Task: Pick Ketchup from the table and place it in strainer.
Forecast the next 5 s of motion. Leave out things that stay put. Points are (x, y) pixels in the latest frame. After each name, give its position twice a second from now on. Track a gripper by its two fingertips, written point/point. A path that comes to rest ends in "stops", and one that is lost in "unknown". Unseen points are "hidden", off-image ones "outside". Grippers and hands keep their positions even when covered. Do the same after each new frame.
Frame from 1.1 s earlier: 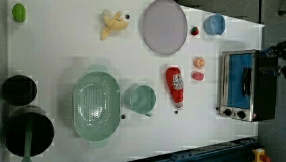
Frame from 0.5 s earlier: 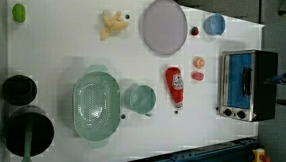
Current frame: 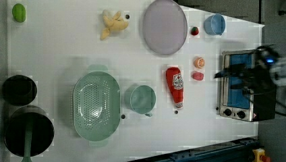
red plush ketchup bottle: (176, 86) (176, 86) (176, 86) (176, 86) (183, 83) (199, 78) (199, 80) (165, 96) (125, 106) (91, 104) (95, 104)
black robot gripper: (214, 77)/(230, 87) (191, 83)/(212, 83) (180, 80)/(201, 80) (170, 85)/(186, 85) (174, 84)/(188, 84) (188, 80)/(203, 81) (186, 82)/(201, 83) (151, 97)/(167, 98) (118, 107)/(135, 108) (99, 107)/(120, 109) (131, 100)/(152, 103)

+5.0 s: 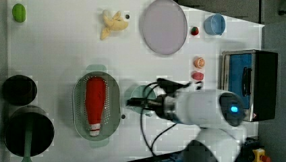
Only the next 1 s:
black robot gripper: (126, 102)/(147, 104) (194, 80)/(210, 94) (248, 76)/(258, 97)

